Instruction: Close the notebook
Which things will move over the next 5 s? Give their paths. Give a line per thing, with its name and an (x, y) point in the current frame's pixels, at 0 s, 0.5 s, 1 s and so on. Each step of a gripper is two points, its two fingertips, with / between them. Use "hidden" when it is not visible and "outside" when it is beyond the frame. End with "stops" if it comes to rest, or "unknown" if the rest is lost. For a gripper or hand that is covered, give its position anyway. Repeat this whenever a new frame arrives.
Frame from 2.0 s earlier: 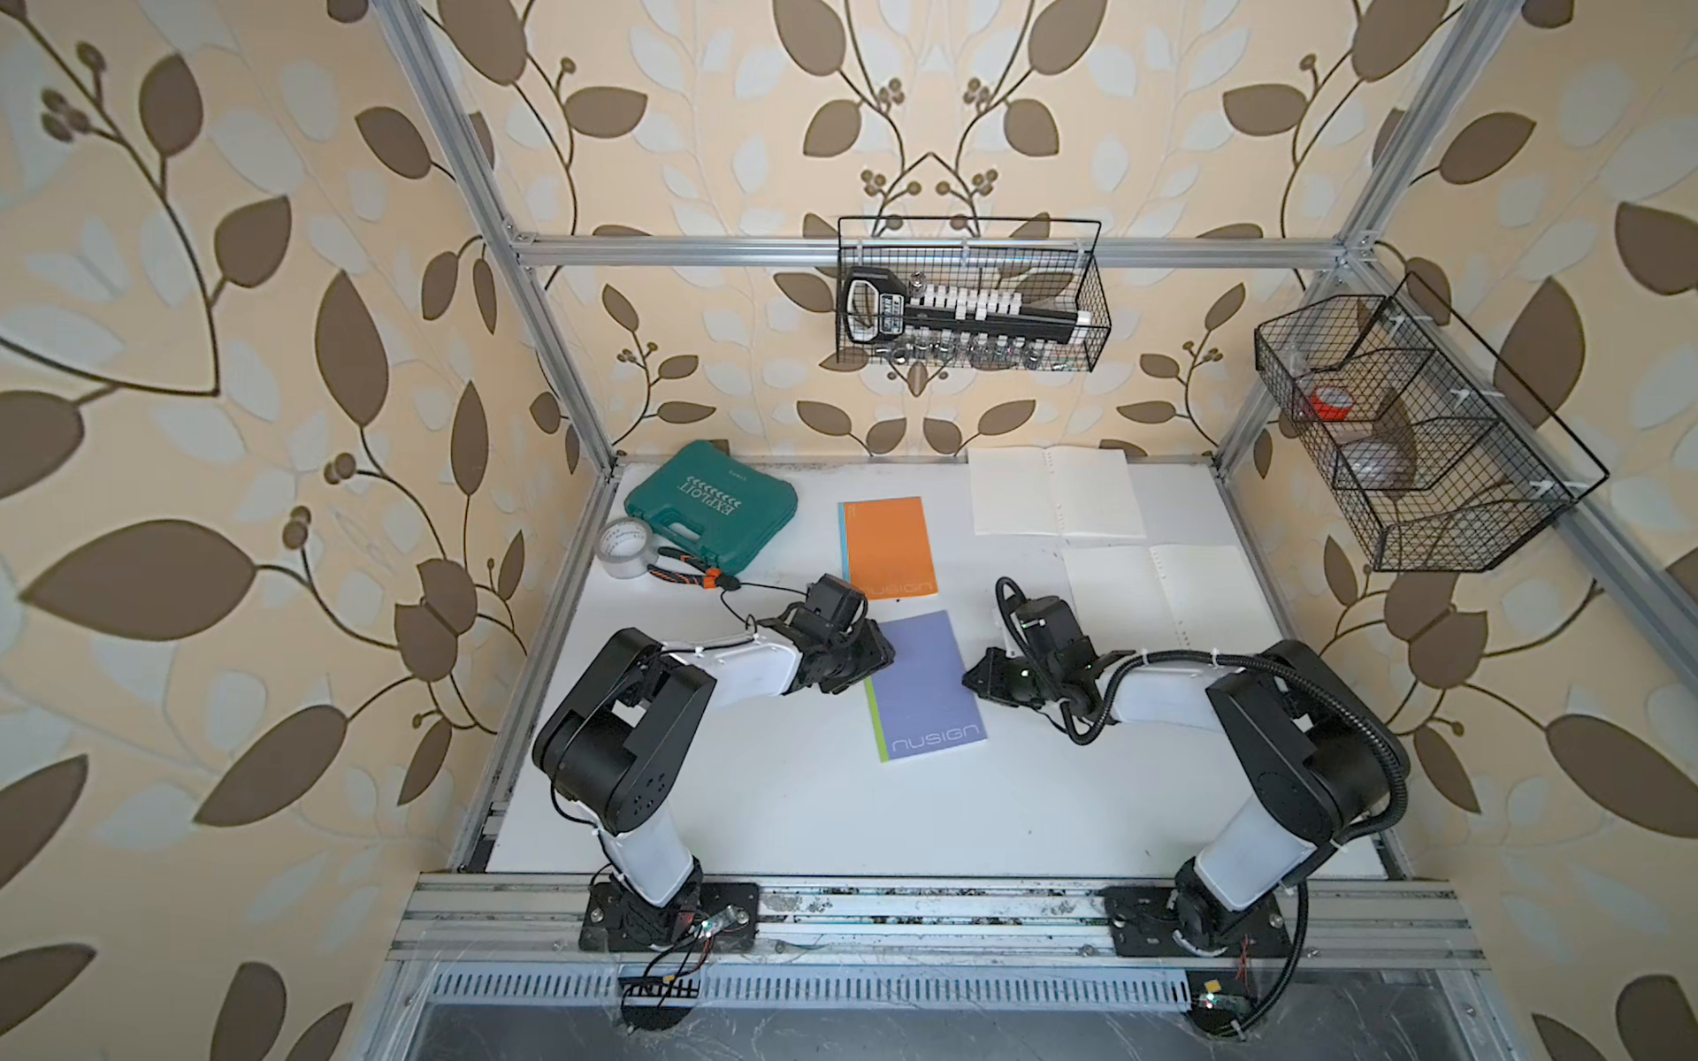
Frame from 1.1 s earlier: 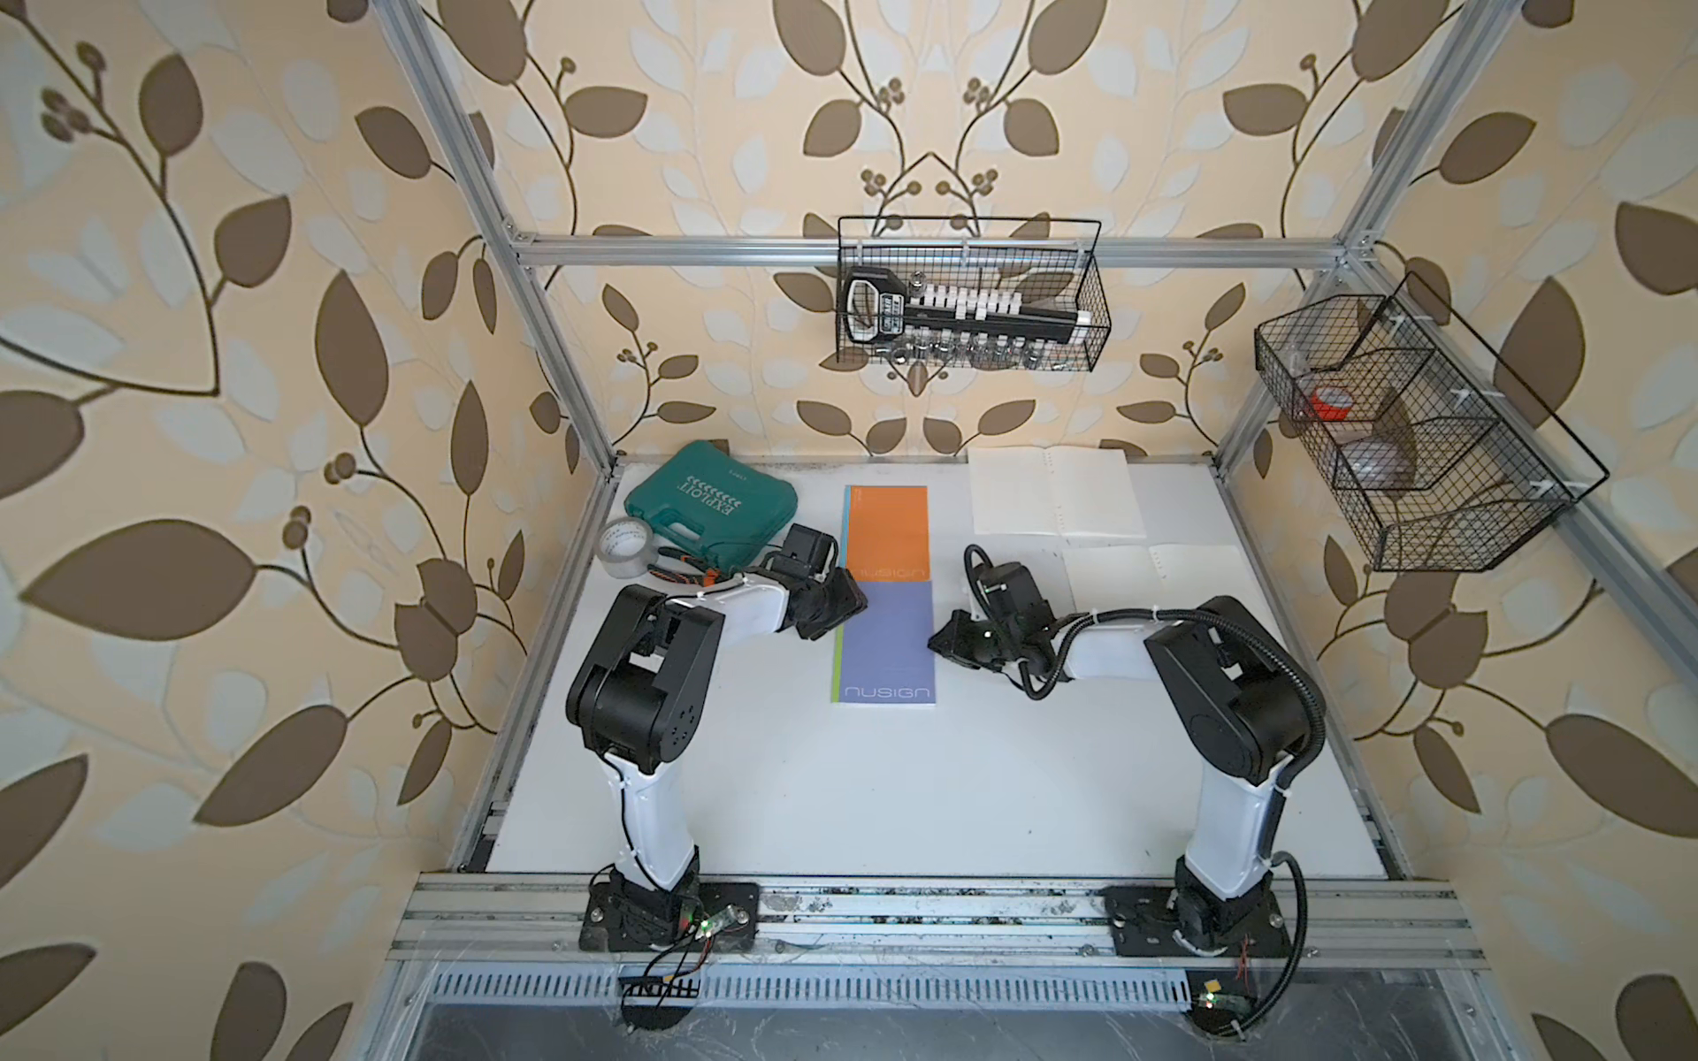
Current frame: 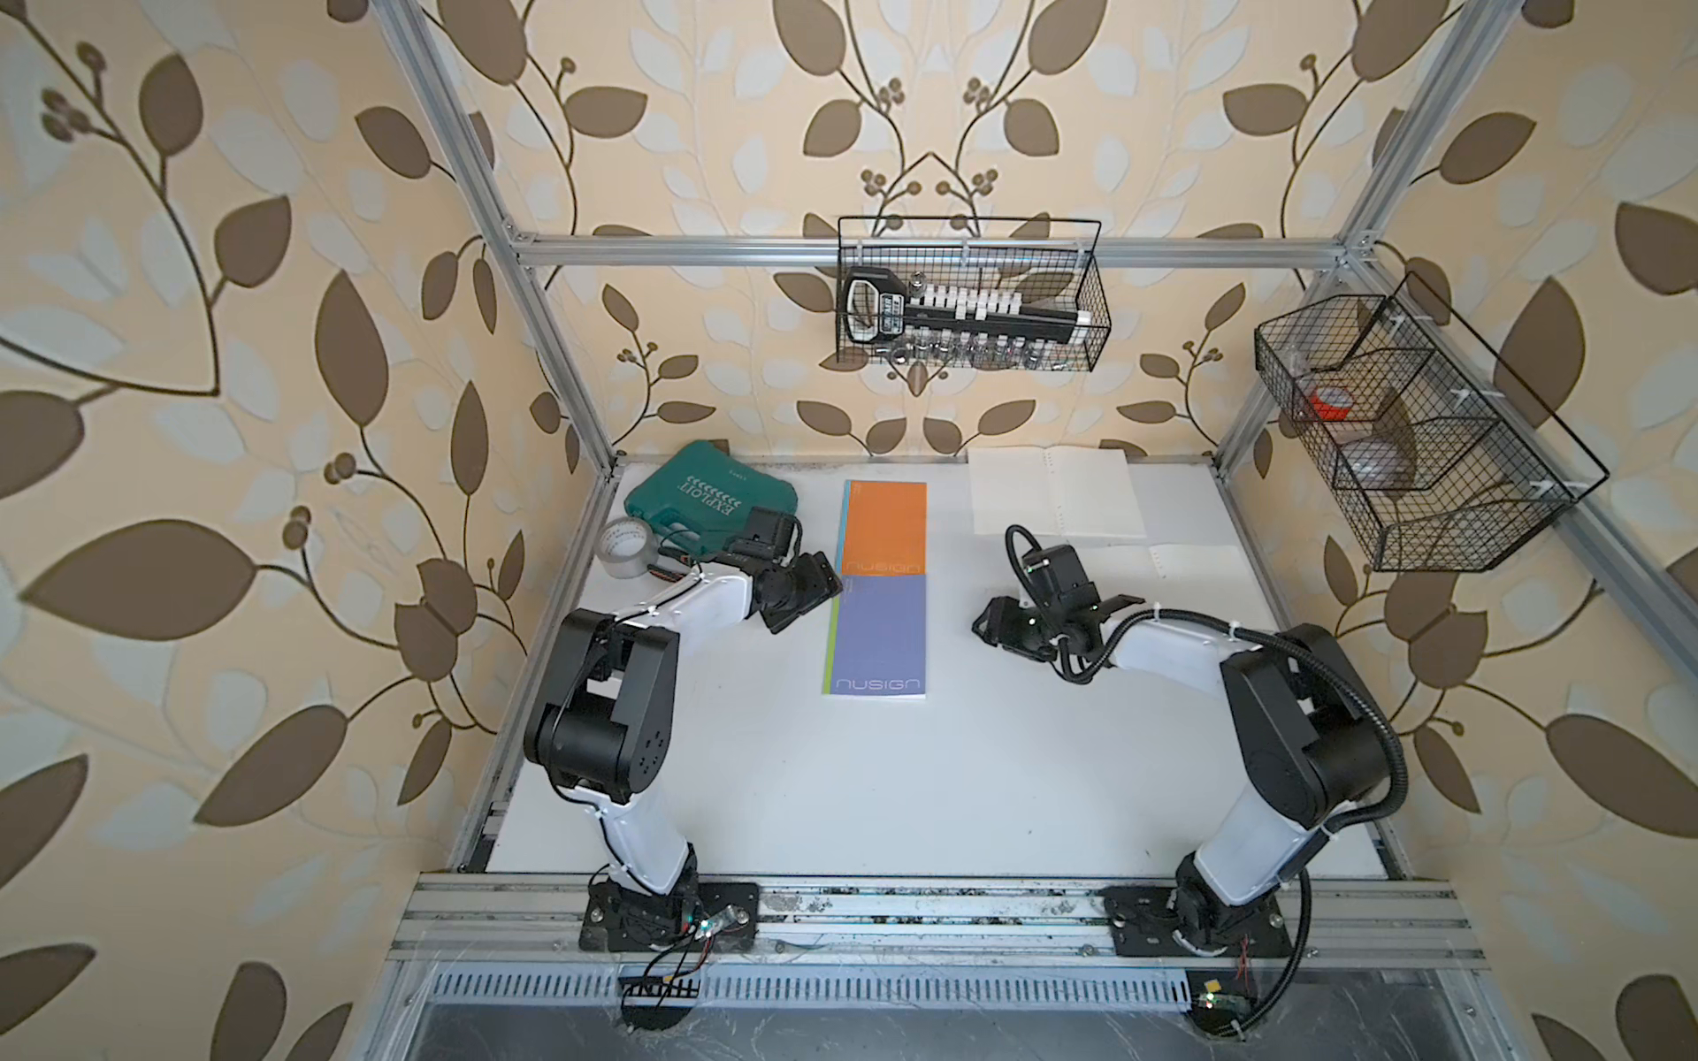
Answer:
purple notebook: (875, 634) (875, 634) (875, 634) (875, 634) (875, 634) (875, 634) (875, 634) (875, 634) (870, 633) (850, 626) (838, 618)
green notebook: (1162, 602) (1162, 602) (1162, 602) (1155, 607) (1110, 625) (1043, 645) stops
robot's left gripper: (801, 612)/(841, 585) (820, 639)/(866, 609) (829, 676)/(873, 645) (833, 679)/(875, 646) (838, 677)/(880, 644) (847, 665)/(889, 632) (868, 663)/(912, 633) (840, 673)/(887, 641) (824, 683)/(870, 649) stops
robot's right gripper: (974, 626)/(1003, 636) (1085, 584)/(1141, 612) (1101, 564)/(1155, 593) (1077, 588)/(1130, 617) (1022, 613)/(1074, 636) (951, 636)/(1002, 655) (955, 632)/(1006, 648) (917, 635)/(943, 640) (916, 644)/(922, 645) (889, 635)/(893, 635) (874, 629)/(889, 628)

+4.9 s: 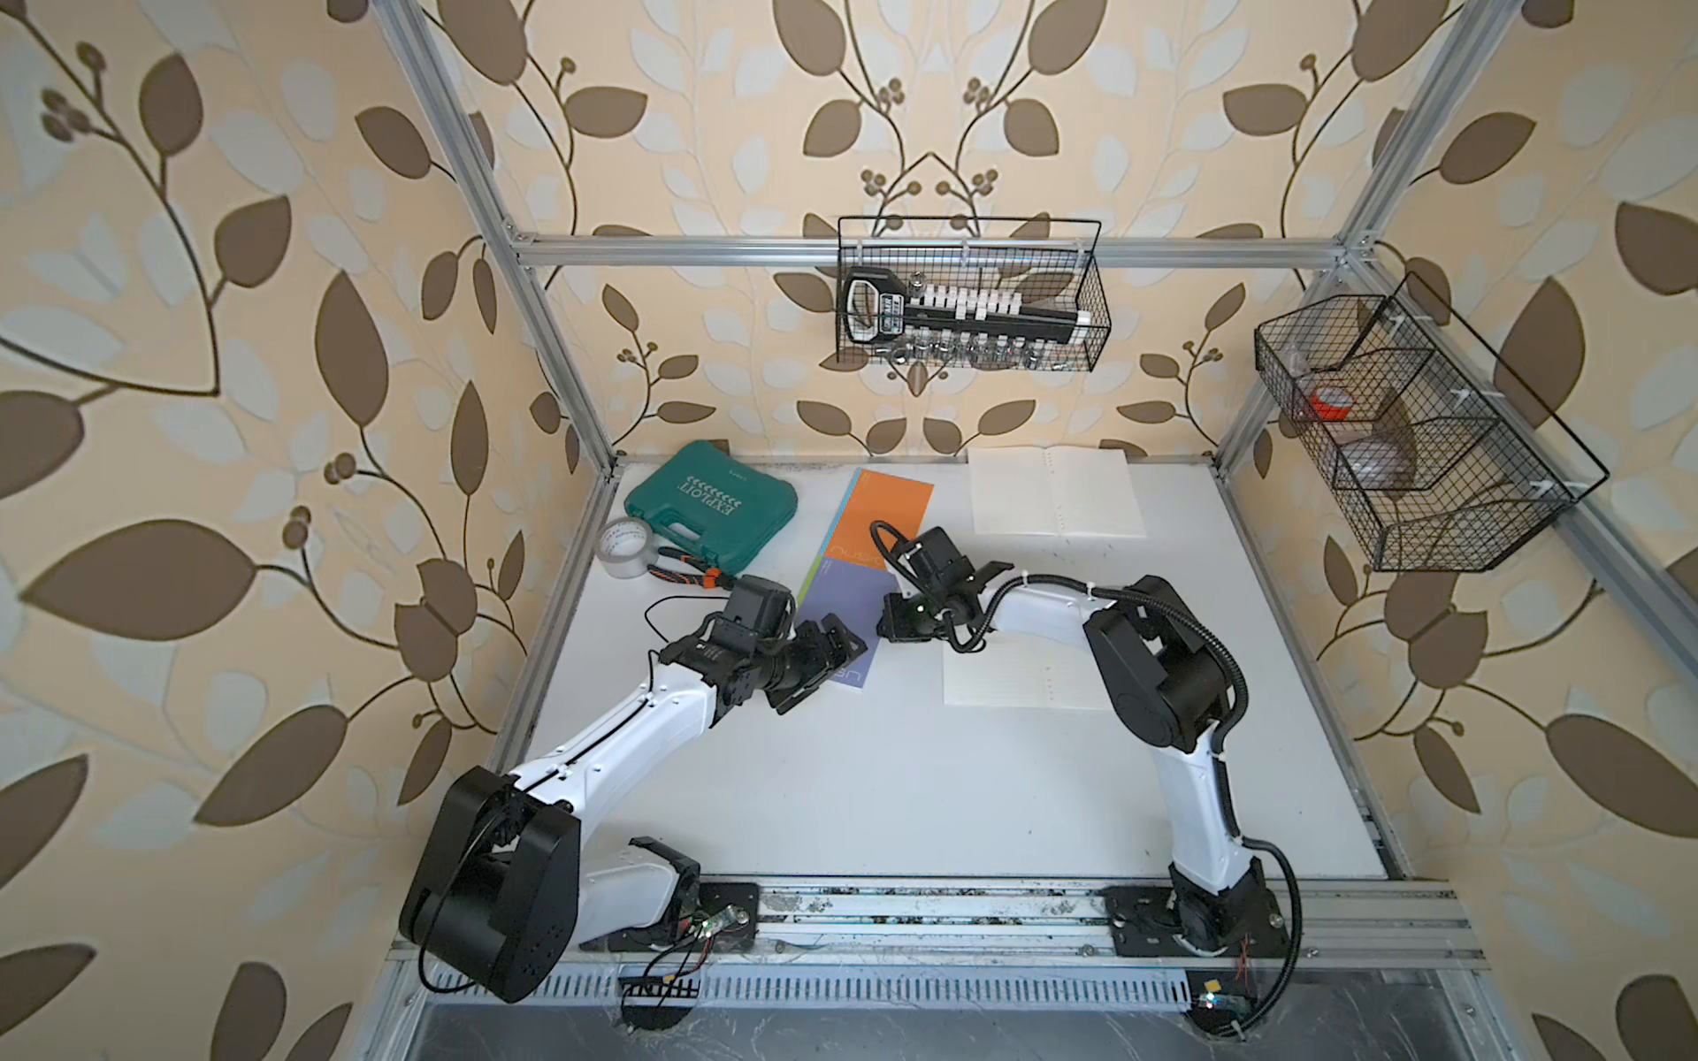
robot's left gripper: (818, 683)/(863, 647) (826, 679)/(872, 644) (889, 661)/(940, 632) (917, 660)/(968, 634) (928, 663)/(979, 639) (944, 655)/(993, 632) (954, 648)/(1001, 626) (961, 643)/(1006, 621) (959, 641)/(1004, 621) (961, 617)/(1007, 599) (973, 603)/(1015, 585)
robot's right gripper: (879, 629)/(887, 629) (896, 624)/(927, 621) (1029, 602)/(1067, 611) (1049, 620)/(1086, 632) (1035, 637)/(1071, 648) (1031, 635)/(1065, 646) (1028, 630)/(1061, 642) (1016, 626)/(1047, 637) (998, 627)/(1028, 638) stops

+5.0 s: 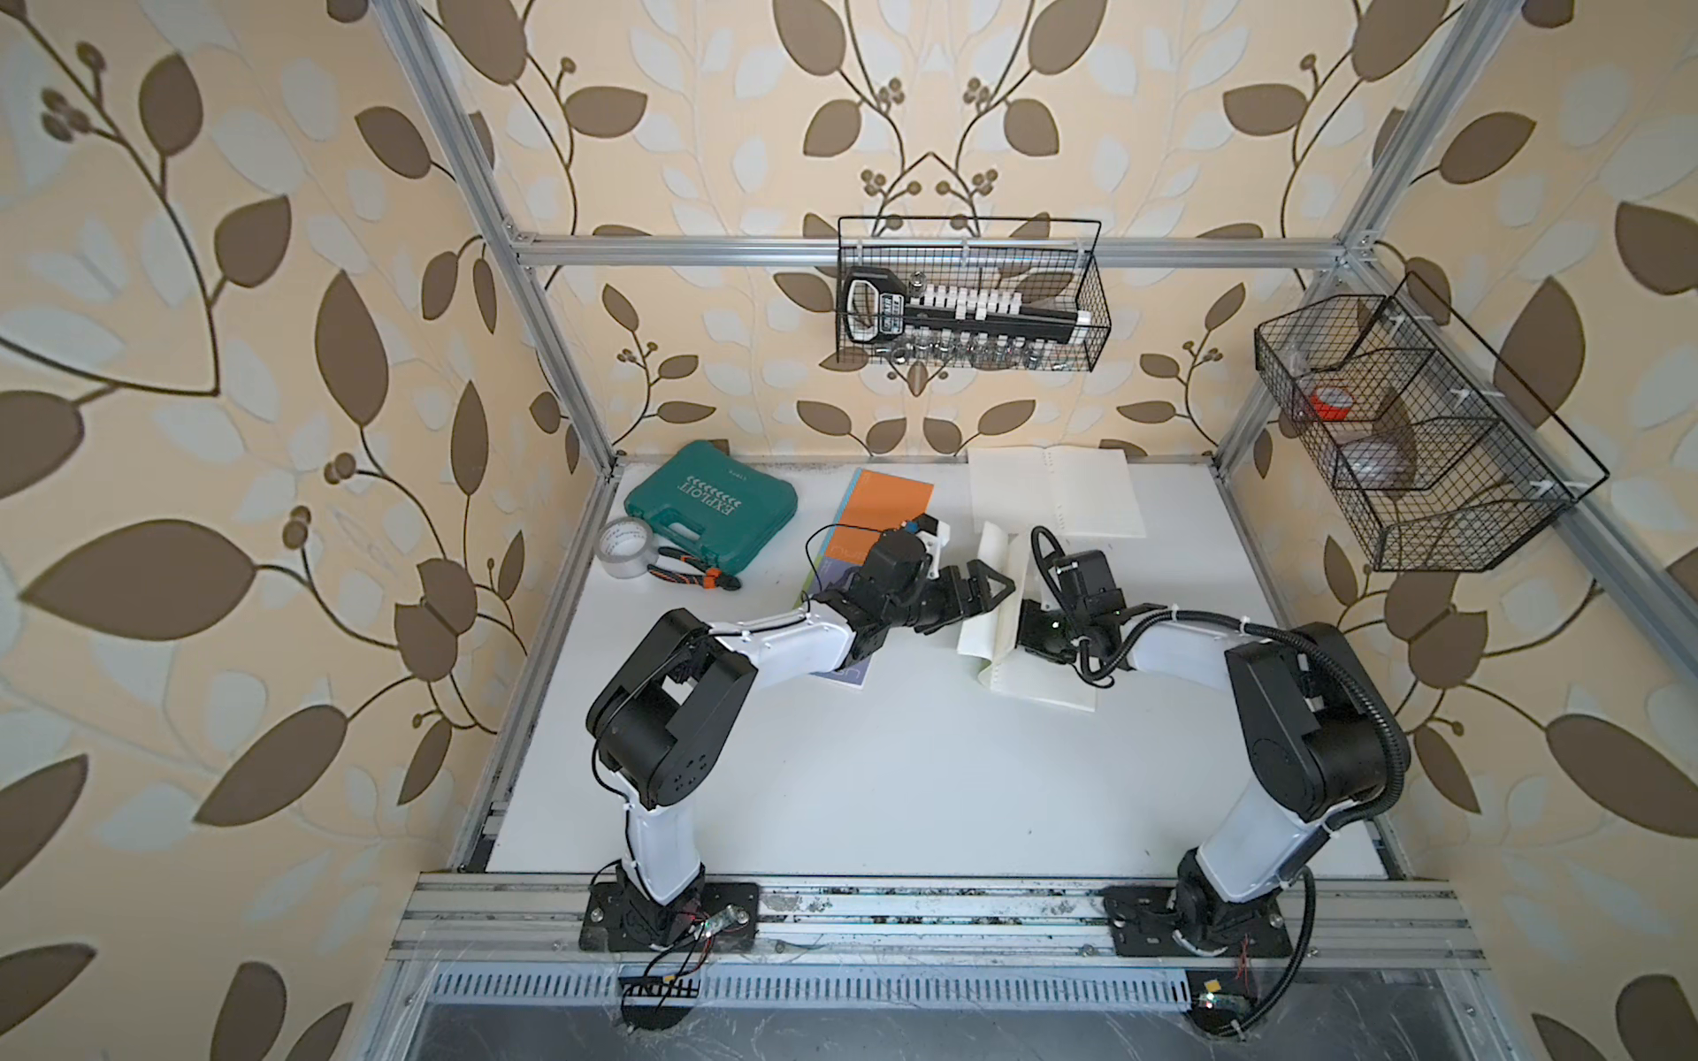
green notebook: (1029, 629) (1035, 637) (1043, 642) (1046, 644) (1050, 648) (1051, 654) (1049, 658) (1024, 658) (988, 660) (967, 650) (952, 650)
robot's left gripper: (971, 605)/(1014, 587) (991, 595)/(1029, 576) (1006, 613)/(1042, 593) (1016, 624)/(1052, 603) (1034, 638)/(1069, 618) (1024, 651)/(1061, 632) (978, 657)/(1017, 636) (918, 631)/(956, 606) (900, 638)/(939, 612) (888, 635)/(927, 609) (886, 635)/(925, 609)
robot's right gripper: (990, 629)/(1019, 640) (993, 638)/(1021, 650) (1021, 634)/(1048, 653) (1036, 622)/(1054, 648) (1050, 619)/(1065, 640) (1082, 664)/(1108, 689) (1097, 659)/(1118, 675) (1063, 637)/(1075, 646) (1025, 668)/(1041, 677) (1012, 643)/(1035, 654) (989, 632)/(1006, 639)

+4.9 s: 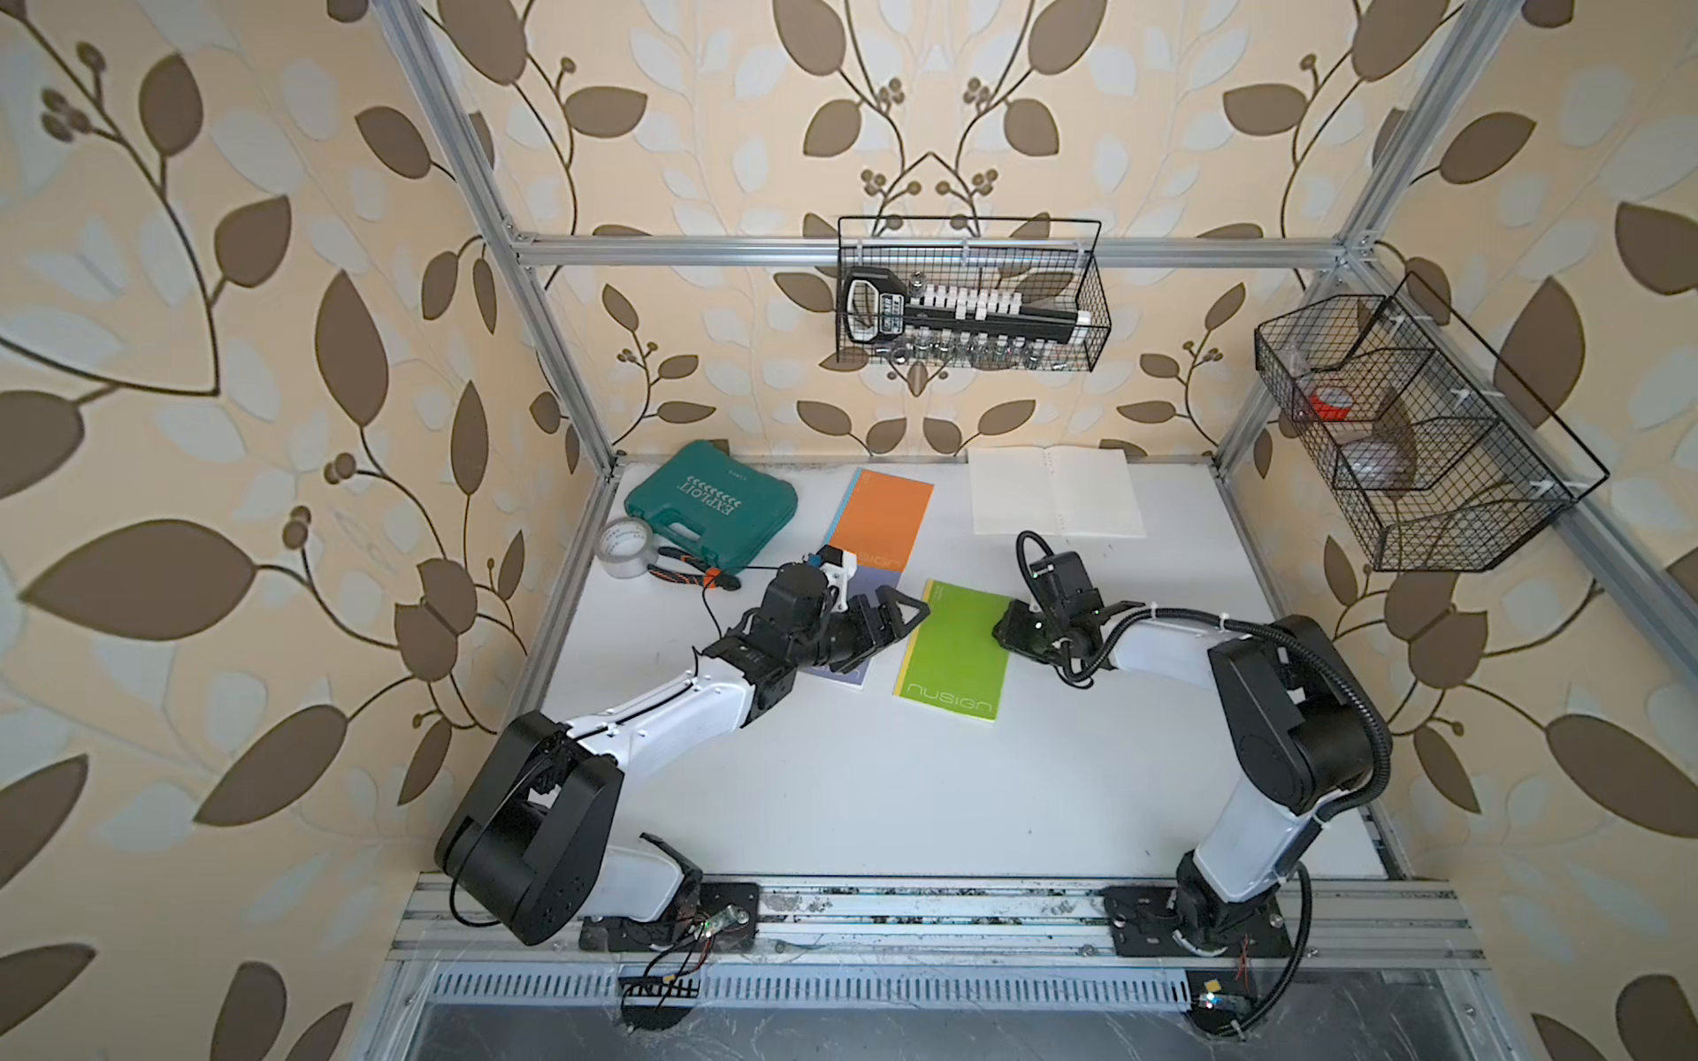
green notebook: (955, 650) (935, 650) (916, 648) stops
notebook with blank white pages: (1053, 491) (1053, 491) (1053, 491) (1053, 491) (1053, 491) (1053, 491) (1053, 499) (1055, 525) (1062, 575) (1068, 618) (1056, 643)
robot's left gripper: (886, 634)/(925, 609) (883, 644)/(922, 618) (882, 645)/(921, 619) (878, 648)/(918, 622) (857, 662)/(904, 636) (835, 674)/(883, 649) (828, 683)/(877, 657) (829, 682)/(878, 656) (838, 688)/(886, 661) (868, 682)/(918, 658) (893, 684)/(945, 662)
robot's right gripper: (994, 632)/(1011, 639) (964, 648)/(982, 656) (947, 651)/(961, 658) (950, 645)/(976, 656) (1026, 541)/(1061, 556) (1020, 492)/(1053, 507) (1007, 502)/(1040, 514) (1015, 535)/(1049, 547) (1046, 590)/(1081, 608) (1030, 639)/(1064, 659) (998, 654)/(1032, 673)

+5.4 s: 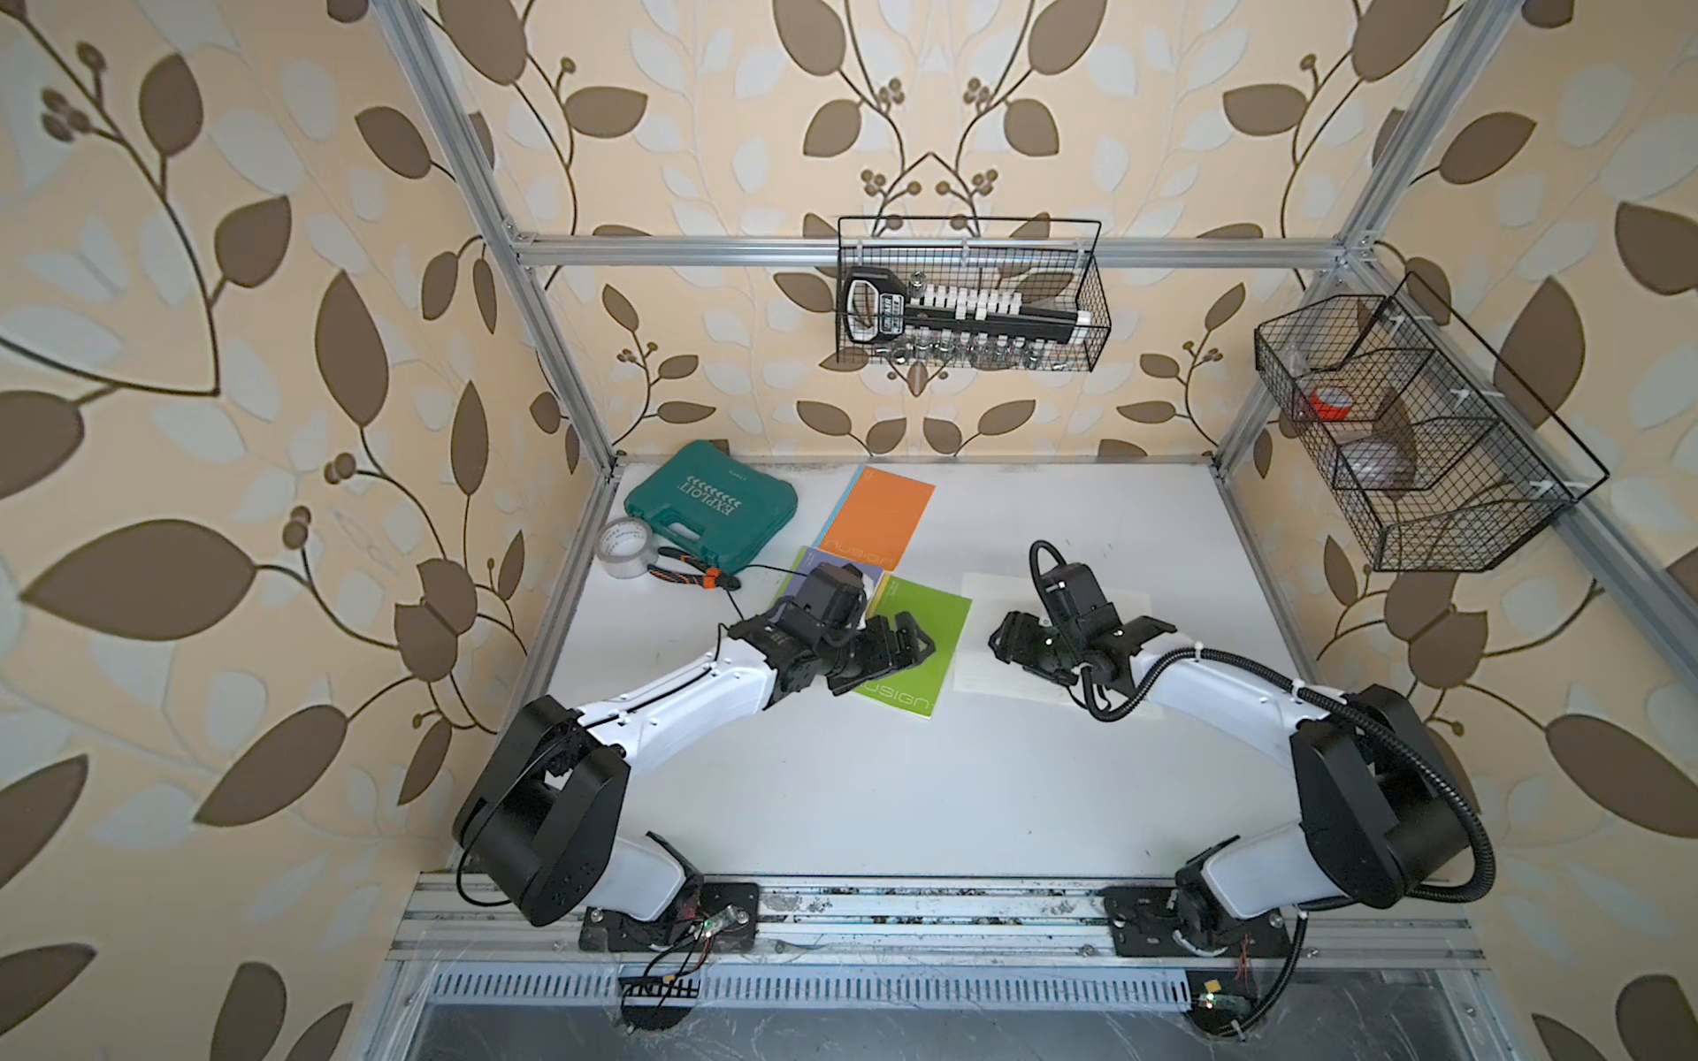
notebook with blank white pages: (1056, 647) (1056, 647) (1053, 643) (1043, 629) (1035, 621) (1035, 621) (1055, 633) (1065, 646) (1067, 653) (1067, 653) (1080, 654)
robot's left gripper: (877, 667)/(930, 645) (816, 620)/(864, 598) (808, 652)/(849, 633) (775, 677)/(817, 655) (772, 673)/(816, 648) (855, 636)/(902, 615) (909, 637)/(954, 616) (964, 655)/(1008, 635) (955, 648)/(1002, 632) (942, 618)/(989, 603) (984, 615)/(1030, 602)
robot's right gripper: (991, 641)/(1027, 657) (938, 637)/(972, 649) (925, 628)/(958, 639) (907, 617)/(940, 625) (917, 618)/(952, 624) (987, 602)/(1025, 610) (1014, 624)/(1050, 636) (1040, 649)/(1077, 666) (1040, 649)/(1076, 666) (1040, 649)/(1076, 666) (1054, 649)/(1089, 669)

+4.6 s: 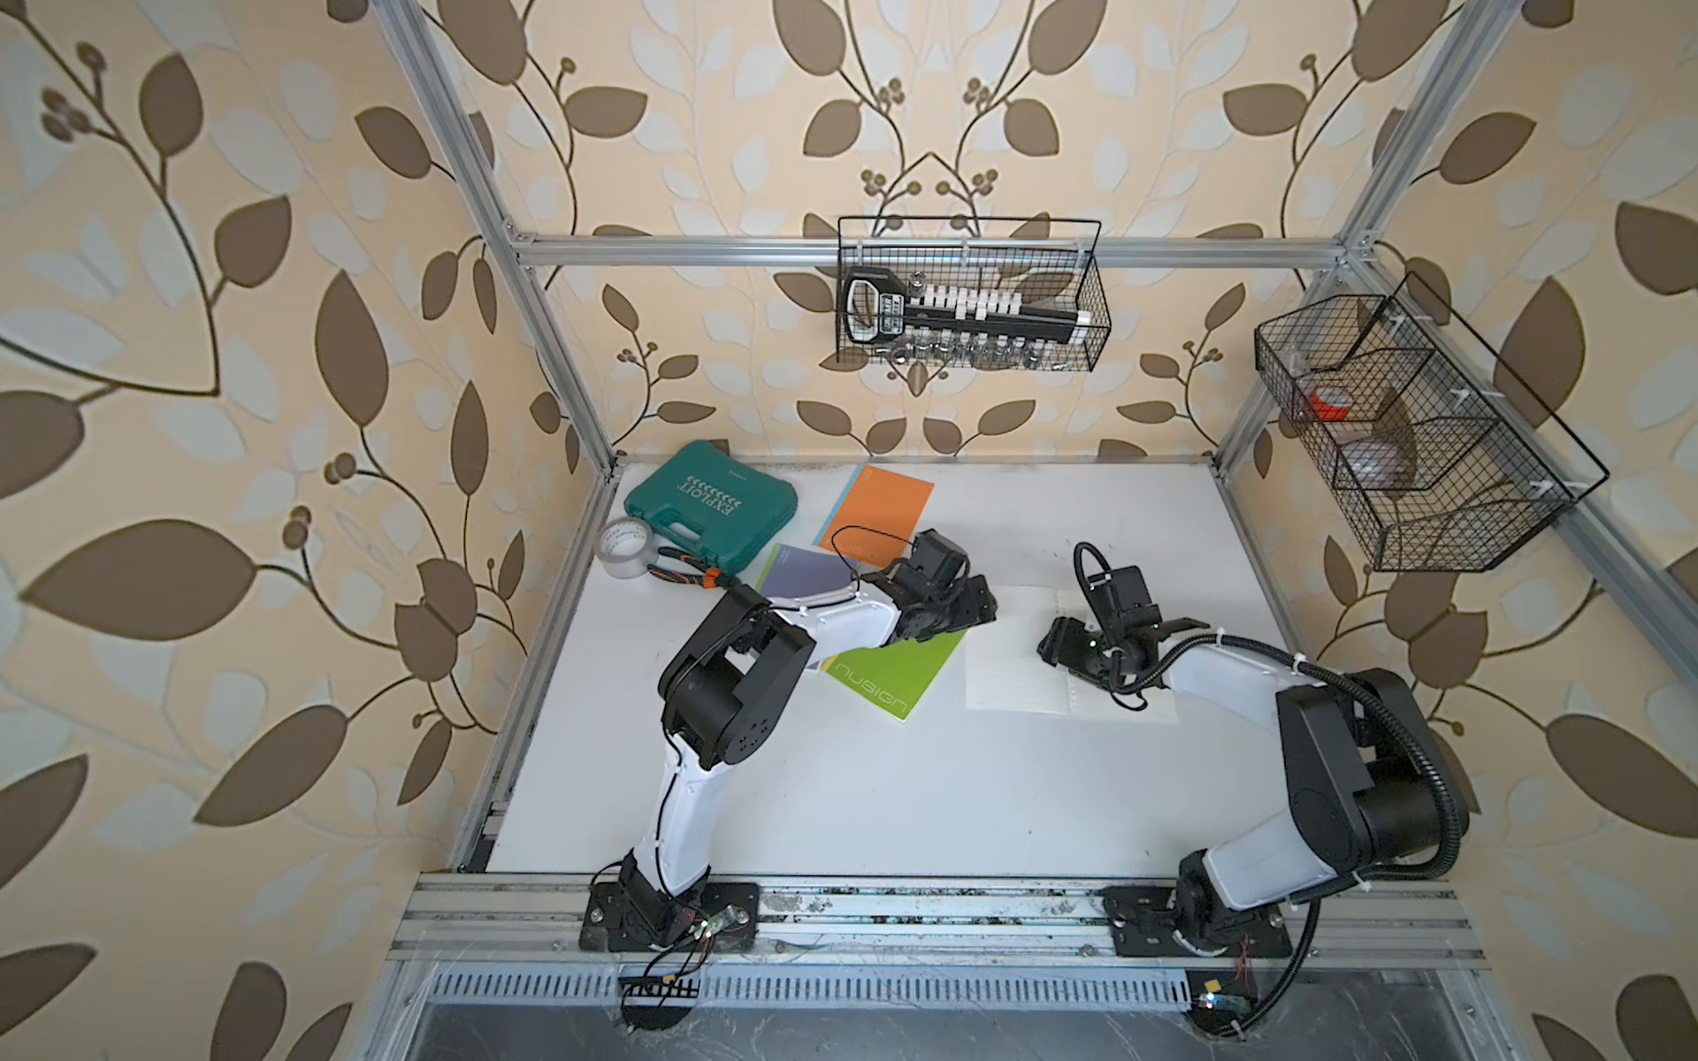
robot's left gripper: (949, 618)/(996, 603) (990, 625)/(1036, 612) (981, 639)/(1029, 631) (941, 615)/(991, 610) (945, 621)/(995, 613) (933, 644)/(984, 630) (948, 640)/(1000, 620) (949, 651)/(1001, 627) (943, 666)/(995, 641) (954, 665)/(1009, 645) (974, 658)/(1028, 640)
robot's right gripper: (1040, 649)/(1076, 666) (1059, 649)/(1094, 669) (1060, 648)/(1095, 669) (1060, 648)/(1095, 669) (1052, 650)/(1087, 671) (1030, 656)/(1067, 672) (1069, 639)/(1118, 660) (1074, 654)/(1132, 679) (1075, 665)/(1132, 690) (1075, 659)/(1130, 685) (1068, 647)/(1118, 672)

